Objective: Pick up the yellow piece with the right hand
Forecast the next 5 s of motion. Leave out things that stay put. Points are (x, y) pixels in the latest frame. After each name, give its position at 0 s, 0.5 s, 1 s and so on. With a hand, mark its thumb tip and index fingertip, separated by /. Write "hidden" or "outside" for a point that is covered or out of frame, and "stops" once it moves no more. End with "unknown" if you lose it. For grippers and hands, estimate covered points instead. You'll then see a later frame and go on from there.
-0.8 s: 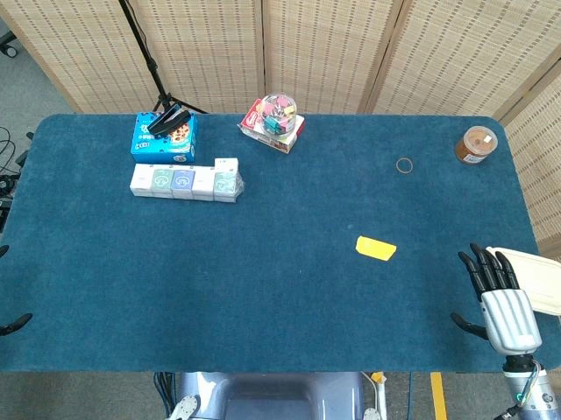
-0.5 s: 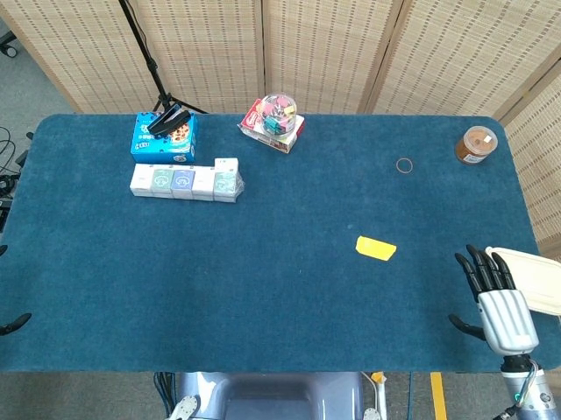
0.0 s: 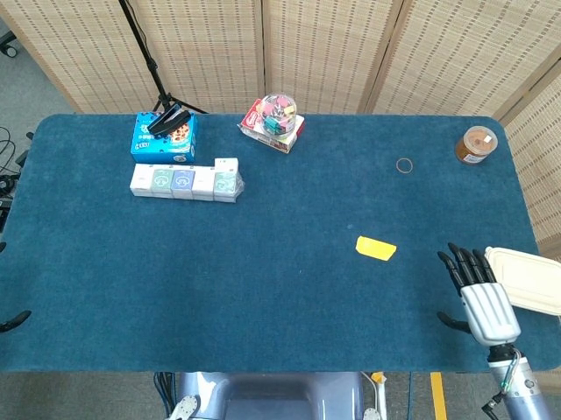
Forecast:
right robot hand: (438, 313)/(438, 253) (391, 286)/(372, 231) (369, 270)/(348, 221) (370, 266)/(348, 219) (378, 264)/(355, 218) (380, 262)/(356, 217) (378, 255)/(357, 210) (377, 254)/(362, 219) (376, 248)/(366, 229) (376, 243)/(369, 233) (375, 243)/(369, 232)

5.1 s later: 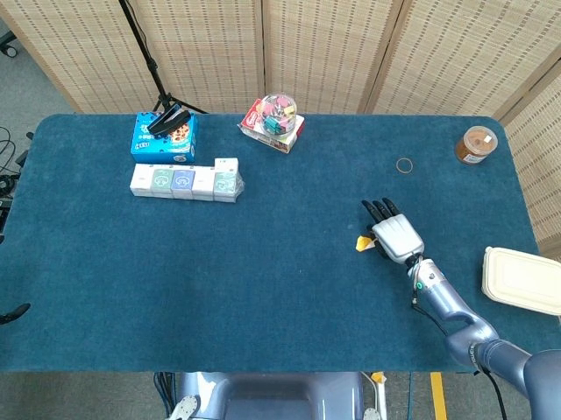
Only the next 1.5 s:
yellow tape piece: (368, 243) (360, 233) (352, 205) (397, 228)
right robot hand: (375, 242)/(369, 232) (359, 228)/(354, 220) (354, 200)/(352, 184) (397, 223)/(394, 169)

